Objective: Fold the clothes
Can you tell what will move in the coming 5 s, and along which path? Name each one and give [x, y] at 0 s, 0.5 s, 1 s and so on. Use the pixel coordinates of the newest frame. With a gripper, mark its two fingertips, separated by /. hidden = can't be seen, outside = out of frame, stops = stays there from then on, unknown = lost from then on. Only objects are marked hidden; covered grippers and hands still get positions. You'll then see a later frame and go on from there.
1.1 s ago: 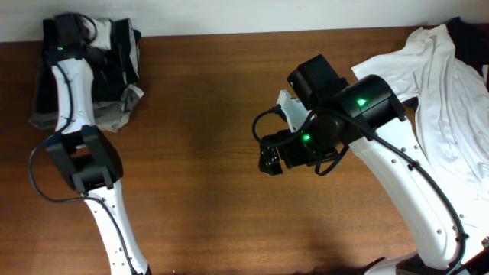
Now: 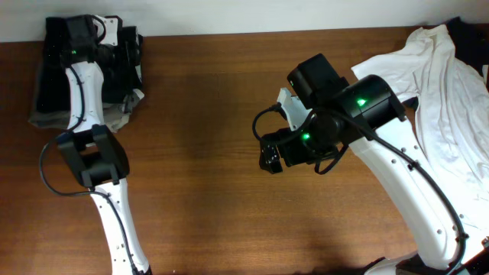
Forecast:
robot's left gripper: [118, 50]/[143, 49] [69, 54]/[117, 54] [70, 157]/[135, 170] [107, 177]/[155, 183] [105, 178]/[153, 183] [105, 178]/[153, 183] [105, 178]/[153, 183] [105, 178]/[153, 183] [112, 180]/[159, 187] [126, 167]/[167, 169] [127, 177]/[166, 174]
robot's right gripper: [261, 166]/[299, 157] [282, 160]/[325, 150] [324, 169]/[368, 167] [322, 156]/[366, 155] [322, 154]/[366, 154] [346, 141]/[385, 149] [342, 164]/[377, 162] stops

